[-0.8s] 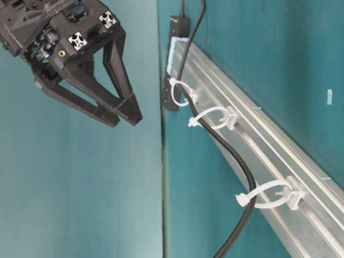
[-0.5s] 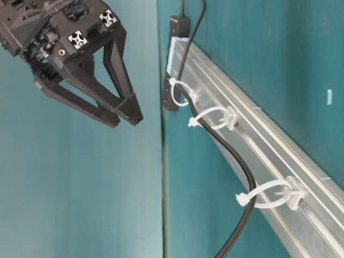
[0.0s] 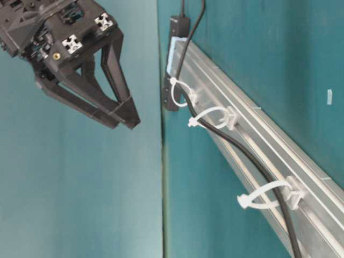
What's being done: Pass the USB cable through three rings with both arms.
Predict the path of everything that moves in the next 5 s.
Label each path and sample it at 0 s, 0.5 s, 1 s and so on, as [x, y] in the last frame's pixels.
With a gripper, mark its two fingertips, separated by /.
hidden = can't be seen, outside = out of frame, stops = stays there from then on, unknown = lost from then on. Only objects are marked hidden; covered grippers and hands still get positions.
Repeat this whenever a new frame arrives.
left gripper: [113, 128]/[118, 123] [108, 117]/[112, 114] [57, 81]/[62, 78] outside outside outside outside outside outside outside outside
right gripper: [132, 128]/[139, 123] [112, 120]/[119, 116] [59, 83]/[66, 80] [18, 28]/[24, 27] outside outside outside outside outside outside outside

